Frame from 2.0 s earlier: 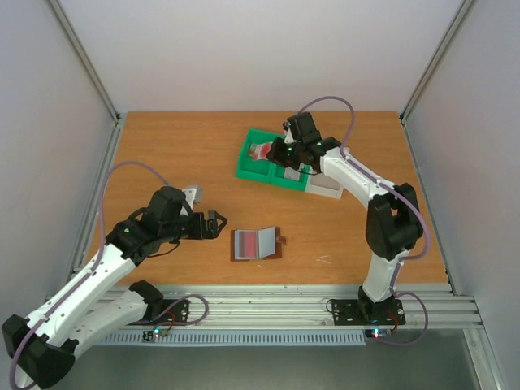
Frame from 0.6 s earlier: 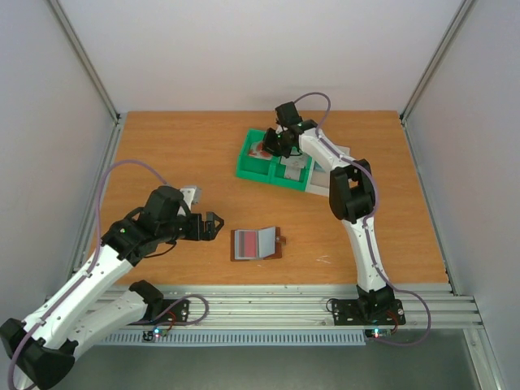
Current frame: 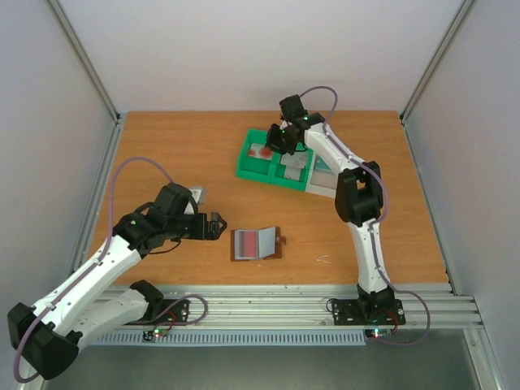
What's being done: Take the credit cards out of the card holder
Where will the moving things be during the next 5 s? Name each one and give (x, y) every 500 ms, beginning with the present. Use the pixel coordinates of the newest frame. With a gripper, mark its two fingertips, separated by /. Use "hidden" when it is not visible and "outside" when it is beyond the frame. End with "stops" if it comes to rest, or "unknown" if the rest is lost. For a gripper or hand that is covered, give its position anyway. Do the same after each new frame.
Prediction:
robot's left gripper: (198, 224)/(226, 225) (209, 229)/(234, 228) (218, 232)/(239, 228) (222, 236)/(240, 230) (225, 240)/(241, 233) (228, 240)/(243, 233) (231, 241)/(244, 235) (233, 243)/(245, 237) (235, 242)/(244, 238) (239, 241)/(243, 239) (239, 238)/(239, 238)
robot's right gripper: (267, 146)/(271, 148) (278, 160)/(283, 163) (280, 194)/(287, 196) (262, 224)/(269, 225) (253, 236)/(259, 236) (254, 241)/(257, 242) (253, 242)/(253, 242) (252, 242)/(253, 242) (252, 242)/(252, 242) (252, 242)/(253, 243) (256, 244)/(258, 245)

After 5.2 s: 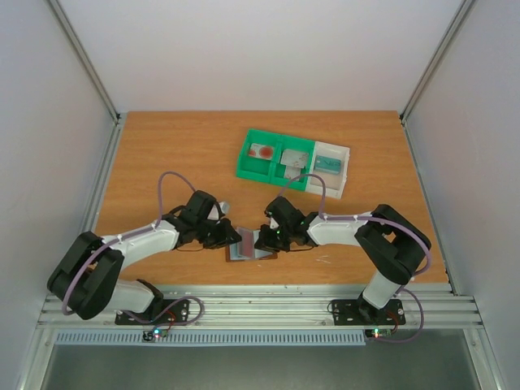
white card with red circles: (246, 242) hidden hidden hidden hidden (262, 243) stops
robot's left gripper: (238, 240)/(241, 239) (245, 237)/(251, 234) (250, 235)/(255, 232) (251, 236)/(256, 233) (255, 235)/(261, 230) (251, 238)/(258, 233) (246, 240)/(254, 236) (246, 240)/(253, 236) (247, 239)/(254, 235) (250, 238)/(253, 236) (252, 236)/(252, 236)
robot's right gripper: (255, 246)/(257, 247) (253, 246)/(254, 247) (255, 246)/(256, 247) (258, 242)/(259, 242) (273, 230)/(276, 231) (273, 230)/(276, 231) (267, 236)/(270, 237) (269, 241)/(270, 241) stops

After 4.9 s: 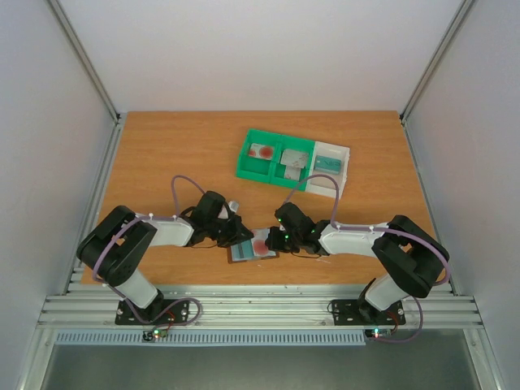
white card with red circles: (260, 244) (257, 244) (245, 241) (238, 229) (236, 212) (239, 207) (243, 221) (244, 230) (243, 212) (241, 203) (243, 202)
robot's left gripper: (252, 236)/(253, 236) (249, 236)/(249, 236) (236, 234)/(236, 234) (228, 221)/(228, 221) (225, 206)/(225, 206) (227, 203)/(228, 201) (225, 208)/(231, 209) (234, 222)/(234, 222) (231, 202)/(231, 202) (228, 195)/(228, 195) (226, 196)/(229, 195)
robot's right gripper: (266, 243)/(268, 243) (267, 243)/(268, 243) (267, 242)/(269, 243) (256, 227)/(266, 229) (243, 212)/(254, 220) (244, 212)/(244, 212) (251, 228)/(251, 228) (253, 237)/(255, 234) (251, 221)/(253, 221) (253, 213)/(253, 214) (255, 212)/(255, 212)

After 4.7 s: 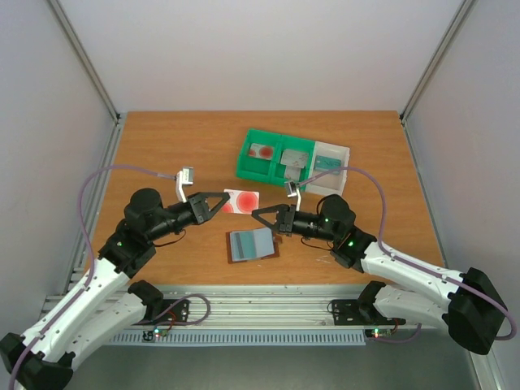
white card with red circles: (240, 202) (244, 202) (249, 194) (256, 176) (262, 161) (262, 156) (262, 152) stops
robot's left gripper: (227, 195)/(228, 195) (219, 199)/(231, 196) (212, 208)/(232, 205) (209, 219)/(232, 218) (206, 221)/(229, 220) (204, 228)/(227, 226) (200, 230)/(224, 228) (197, 231)/(222, 229) (197, 231)/(222, 229) (196, 234)/(221, 231) (202, 238)/(225, 233)
robot's right gripper: (253, 212)/(254, 212) (256, 211)/(256, 211) (258, 197)/(258, 197) (263, 186)/(263, 186) (268, 166)/(268, 166) (263, 156)/(263, 156) (261, 153)/(261, 153) (261, 151)/(263, 151) (262, 149)/(266, 151) (262, 146)/(269, 149) (266, 154)/(274, 158)

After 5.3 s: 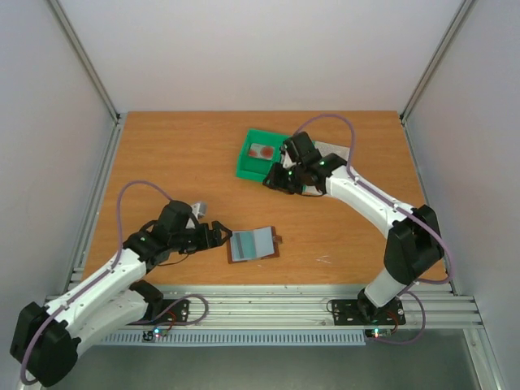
robot's left gripper: (211, 240)/(231, 233) (222, 240)/(239, 232) (225, 243)/(241, 234) (227, 242)/(242, 234) (231, 241)/(245, 233) (229, 243)/(244, 234) (228, 244)/(244, 236) (230, 244)/(244, 236) (233, 242)/(245, 235) (227, 245)/(241, 238) (227, 246)/(241, 239)
robot's right gripper: (264, 183)/(272, 185) (254, 219)/(261, 220) (249, 236)/(254, 237) (250, 243)/(254, 243) (248, 243)/(251, 244) stops

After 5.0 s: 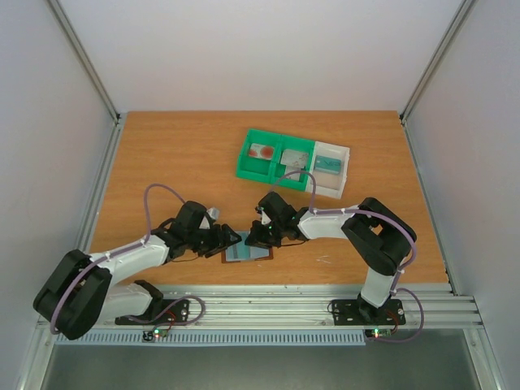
robot's left gripper: (227, 246)/(241, 239) (229, 245)/(241, 238) (230, 245)/(240, 239) (234, 242)/(241, 238) (231, 243)/(239, 238) (227, 245)/(234, 241) (226, 246)/(234, 242) (227, 246)/(232, 244) (230, 246)/(231, 246) (235, 242)/(236, 242) (244, 239)/(245, 239)

